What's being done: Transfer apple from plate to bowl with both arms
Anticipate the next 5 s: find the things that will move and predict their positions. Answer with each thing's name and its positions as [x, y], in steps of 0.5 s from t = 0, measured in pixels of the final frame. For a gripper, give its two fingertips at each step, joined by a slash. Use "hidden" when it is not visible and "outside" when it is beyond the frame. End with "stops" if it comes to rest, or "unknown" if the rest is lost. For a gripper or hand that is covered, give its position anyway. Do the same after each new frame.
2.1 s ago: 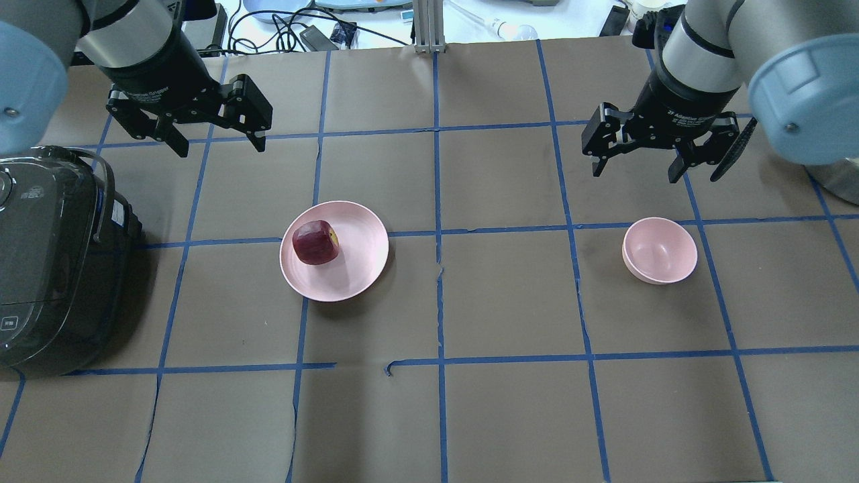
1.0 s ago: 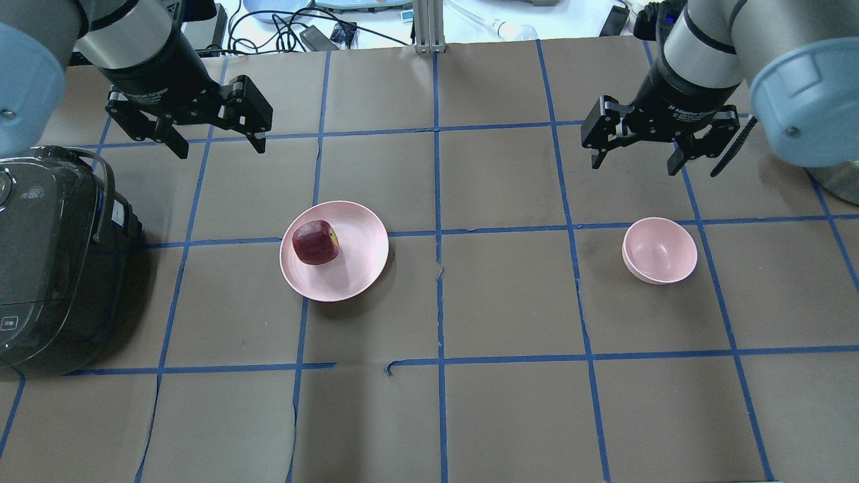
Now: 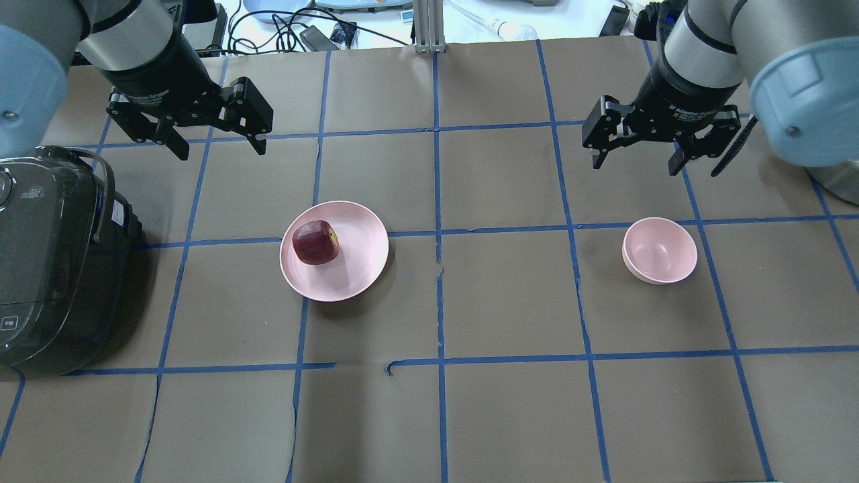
small pink bowl: [659, 251] [659, 251] [659, 251] [659, 251] [659, 251] [659, 251] [659, 251] [659, 251] [658, 251] [650, 248] [603, 235]
robot's left gripper: [190, 154]/[261, 149] [190, 155]/[261, 149] [190, 155]/[261, 149] [190, 155]/[261, 149] [195, 158]/[265, 150] [220, 160]/[285, 147] [255, 206]/[310, 190] [276, 235]/[326, 219] [287, 248]/[333, 233] [292, 250]/[338, 236] [304, 251]/[345, 238]
robot's right gripper: [601, 164]/[670, 170] [600, 166]/[669, 173] [601, 168]/[670, 174] [599, 169]/[668, 175] [630, 173]/[694, 172] [689, 197]/[744, 195] [672, 223]/[720, 220] [662, 247]/[707, 246] [672, 254]/[692, 252] [677, 251]/[680, 251] [625, 246]/[627, 246]

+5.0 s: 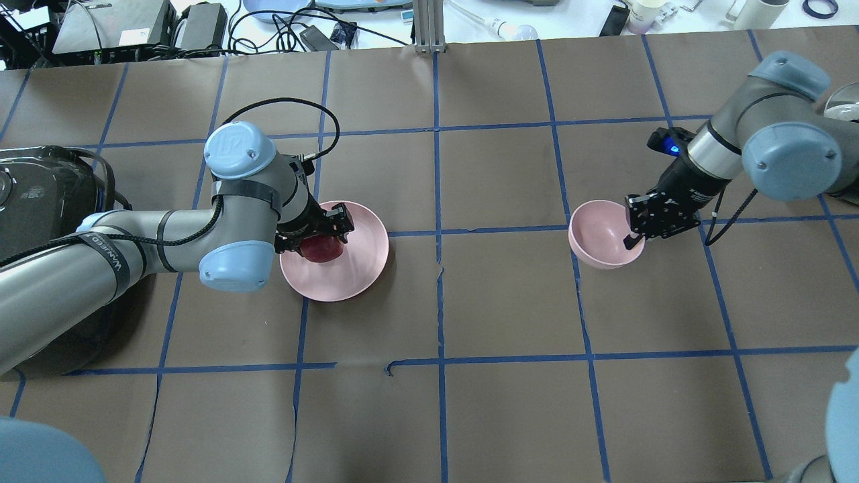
red apple: [319, 241] [315, 236] [305, 229] [354, 229] [402, 229] [466, 241] [512, 254] [520, 260] [516, 268] stops
small pink bowl: [607, 235] [529, 249] [517, 270] stops
robot's left gripper: [304, 251]/[345, 238] [301, 244]/[335, 233] [285, 234]/[322, 225] [304, 212]/[344, 205] [373, 220]/[416, 212] [446, 247]/[487, 237] [491, 258]/[531, 246] [496, 262]/[534, 252] [488, 265]/[529, 254] [473, 241]/[525, 227] [356, 188]/[414, 184]
robot's right gripper: [629, 245]/[631, 246] [554, 258]/[557, 258] [543, 280]/[546, 281] [538, 242]/[568, 248] [586, 158]/[644, 170] [667, 131]/[726, 150] [683, 131]/[743, 152] [692, 136]/[754, 154] [693, 139]/[755, 157] [698, 139]/[762, 156] [689, 130]/[758, 144]

